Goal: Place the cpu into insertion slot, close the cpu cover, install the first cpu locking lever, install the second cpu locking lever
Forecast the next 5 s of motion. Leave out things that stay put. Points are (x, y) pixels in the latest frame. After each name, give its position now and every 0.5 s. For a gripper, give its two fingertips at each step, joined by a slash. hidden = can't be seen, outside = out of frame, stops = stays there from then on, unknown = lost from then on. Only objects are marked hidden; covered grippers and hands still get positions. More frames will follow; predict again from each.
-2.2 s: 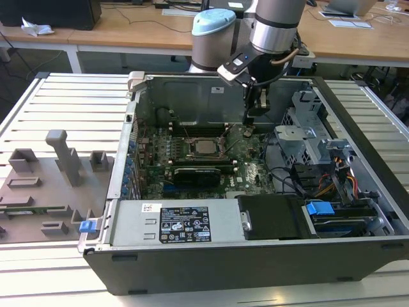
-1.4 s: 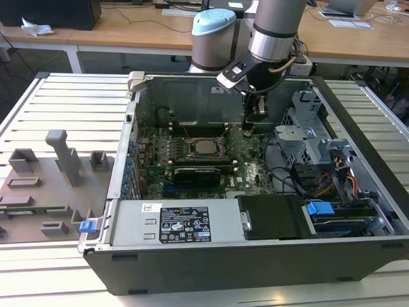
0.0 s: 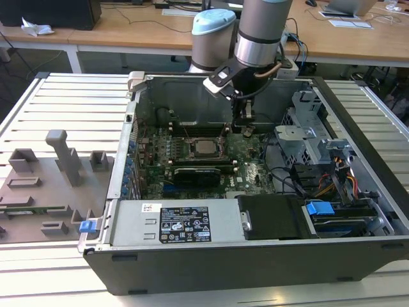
metal CPU socket cover: (224, 137) (222, 137) (219, 136) (217, 137) (214, 138) (211, 139) (210, 140) (209, 141) stops
gripper: (235, 133)/(235, 132) (230, 133)/(230, 132) (227, 133)/(226, 132) (222, 133)/(222, 133) (218, 133)/(218, 133) (213, 133)/(212, 133) (208, 133)/(208, 133) (204, 133)/(204, 133) (202, 133)/(202, 133) (198, 134)/(198, 134) (195, 137)/(194, 137)

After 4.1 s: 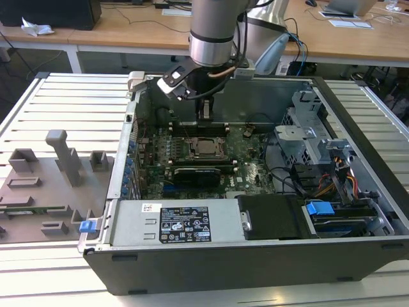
gripper: (201, 133)/(201, 133) (197, 134)/(197, 134) (194, 138)/(194, 138) (194, 141)/(194, 141) (194, 145)/(194, 145) (194, 146)/(194, 146) (199, 145)/(199, 145) (203, 144)/(203, 144) (204, 138)/(204, 138) (205, 132)/(205, 132) (205, 131)/(205, 131)

